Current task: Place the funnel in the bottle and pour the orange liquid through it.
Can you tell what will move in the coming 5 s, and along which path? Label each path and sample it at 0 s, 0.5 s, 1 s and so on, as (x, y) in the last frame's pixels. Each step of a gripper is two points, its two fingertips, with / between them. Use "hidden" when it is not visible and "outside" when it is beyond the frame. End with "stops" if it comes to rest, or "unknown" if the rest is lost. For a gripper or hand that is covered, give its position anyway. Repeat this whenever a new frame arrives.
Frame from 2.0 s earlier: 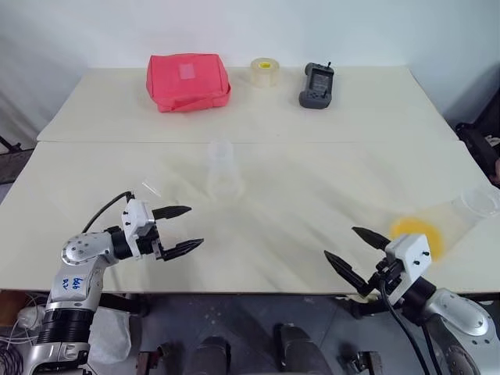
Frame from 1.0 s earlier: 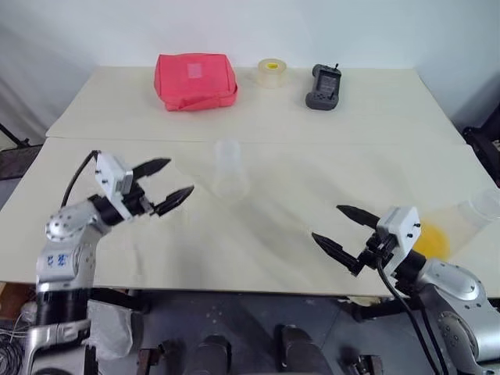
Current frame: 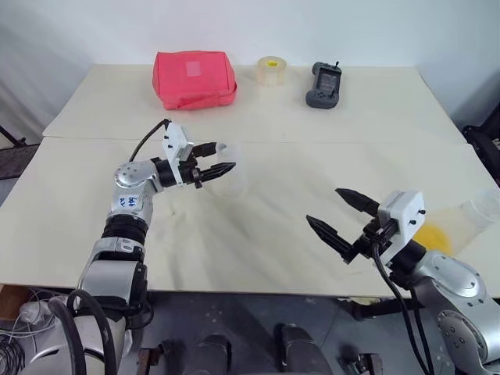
small translucent conical bottle: (230, 172) (255, 174) (280, 181) (280, 193) (281, 205) stops
clear plastic funnel: (170, 226) (170, 226) (170, 226) (170, 226) (170, 226) (170, 226) (170, 226) (170, 226) (170, 226) (174, 225) (188, 213)
left gripper: (225, 145)/(236, 163) (250, 145)/(259, 172) (277, 153)/(284, 183) (280, 157)/(287, 189) (284, 162)/(291, 196) (278, 165)/(283, 198) (230, 155)/(239, 188) (147, 191)/(172, 209) (140, 229)/(169, 241) (159, 234)/(180, 241) (177, 220)/(182, 222)
right gripper: (306, 216)/(335, 190) (315, 229)/(339, 199) (322, 240)/(344, 207) (325, 238)/(348, 205) (328, 235)/(352, 203) (330, 233)/(353, 200) (328, 242)/(345, 205) (304, 254)/(312, 212) (289, 263)/(289, 216) (297, 268)/(297, 222) (303, 263)/(307, 219)

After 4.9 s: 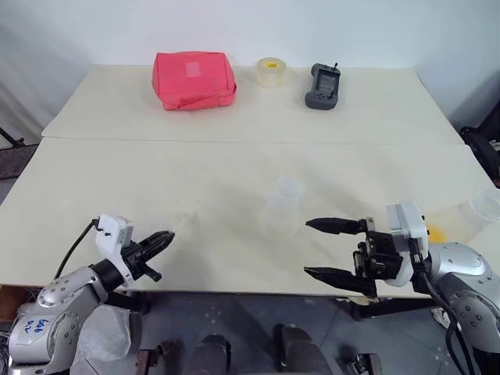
clear plastic funnel: (180, 223) (210, 183) (240, 143) (269, 136) (277, 151) (281, 167) (284, 173) stops
large clear conical flask: (447, 227) (447, 227) (447, 227) (441, 222) (439, 220) (439, 220) (439, 220) (439, 220) (445, 224) (439, 221) (439, 220)
left gripper: (170, 231)/(175, 234) (197, 188)/(201, 192) (225, 145)/(227, 149) (253, 135)/(254, 139) (259, 146)/(259, 151) (265, 155)/(260, 166) (277, 137)/(262, 173) (249, 131)/(244, 177) (239, 184)/(241, 214) (248, 190)/(246, 221) (244, 194)/(244, 224)
right gripper: (303, 269)/(305, 223) (304, 248)/(313, 205) (305, 227)/(321, 187) (308, 212)/(334, 175) (309, 204)/(338, 169) (307, 202)/(337, 167) (313, 206)/(342, 172) (332, 207)/(368, 178) (370, 239)/(420, 223) (443, 259)/(495, 248) (448, 226)/(498, 223)

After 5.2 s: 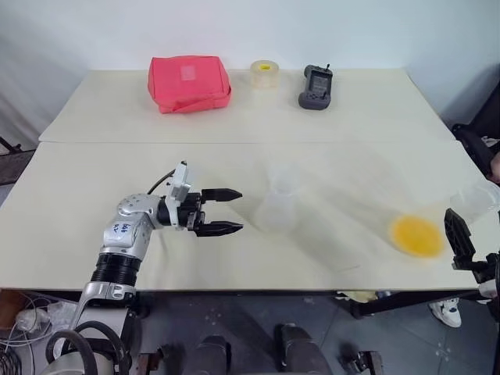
large clear conical flask: (439, 220) (439, 220) (427, 194) (371, 153) (349, 149) (353, 136) (353, 123) (355, 113) (350, 113) (349, 108) (346, 107)
left gripper: (242, 195)/(243, 226) (239, 195)/(241, 227) (236, 194)/(239, 225) (233, 180)/(236, 213) stops
right gripper: (448, 209)/(498, 209) (449, 194)/(498, 203) (432, 161)/(480, 158) (353, 128)/(398, 107) (306, 148)/(330, 112) (301, 154)/(313, 112) (301, 157)/(308, 116) (300, 159)/(303, 118) (299, 162)/(297, 124) (299, 163)/(295, 125) (297, 166)/(290, 129)

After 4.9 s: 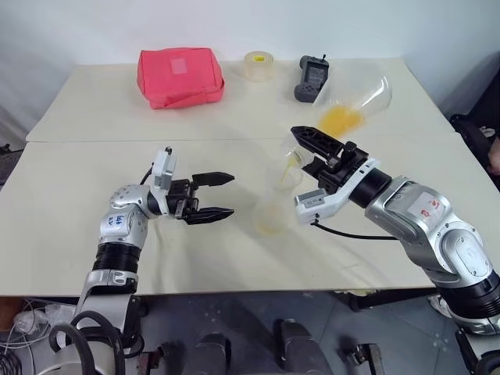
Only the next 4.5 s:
large clear conical flask: (346, 108) (344, 105) (345, 98) (344, 94) (341, 91) (339, 89) (344, 103) (362, 133) (366, 165) (364, 175)
left gripper: (234, 177)/(234, 211) (232, 176)/(232, 209) (230, 173)/(231, 207) (232, 173)/(233, 206) (232, 173)/(233, 206) (234, 170)/(234, 204) (235, 166)/(236, 200) (236, 157)/(241, 187) (231, 156)/(239, 181) (229, 155)/(237, 179)
right gripper: (297, 166)/(291, 128) (296, 167)/(289, 131) (297, 161)/(290, 126) (295, 160)/(287, 127) (294, 160)/(284, 127) (293, 160)/(283, 127) (294, 156)/(295, 116) (351, 102)/(391, 98) (369, 128)/(410, 123) (358, 138)/(399, 131)

